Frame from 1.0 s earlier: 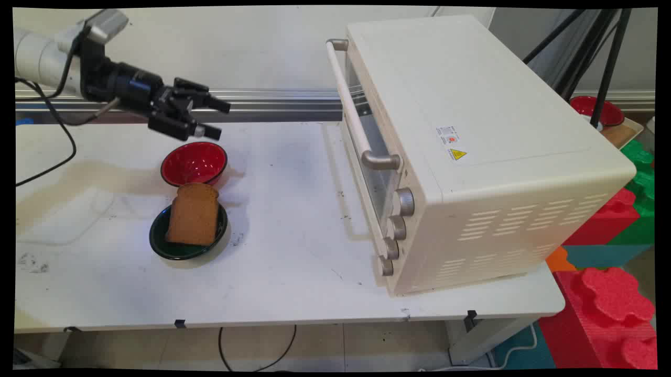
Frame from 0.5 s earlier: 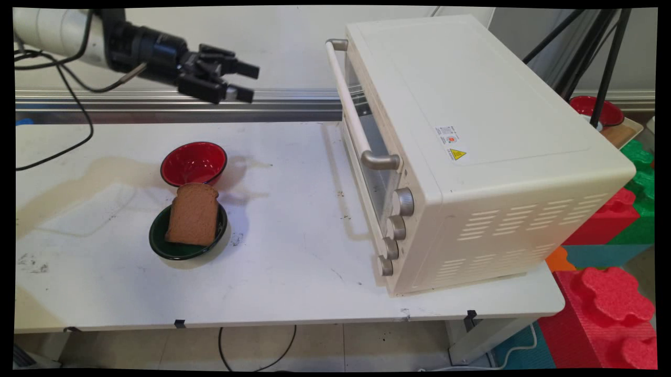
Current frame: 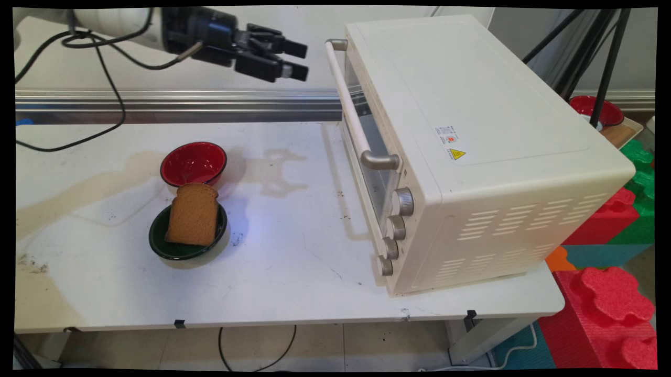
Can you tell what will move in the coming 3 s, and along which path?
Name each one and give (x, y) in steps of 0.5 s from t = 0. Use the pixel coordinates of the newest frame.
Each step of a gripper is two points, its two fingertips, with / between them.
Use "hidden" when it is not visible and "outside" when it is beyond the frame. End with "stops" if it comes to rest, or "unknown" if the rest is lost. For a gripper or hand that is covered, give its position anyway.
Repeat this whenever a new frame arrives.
glass oven door with handle: (364, 131) (364, 131) (364, 131) (362, 132) (353, 137) (337, 147) (318, 160)
black robot gripper: (306, 51)/(306, 73) (342, 60)/(344, 74) (353, 80)/(359, 83) (354, 92)/(362, 91) (340, 102)/(348, 102) (311, 120)/(320, 120) (278, 147)/(285, 148)

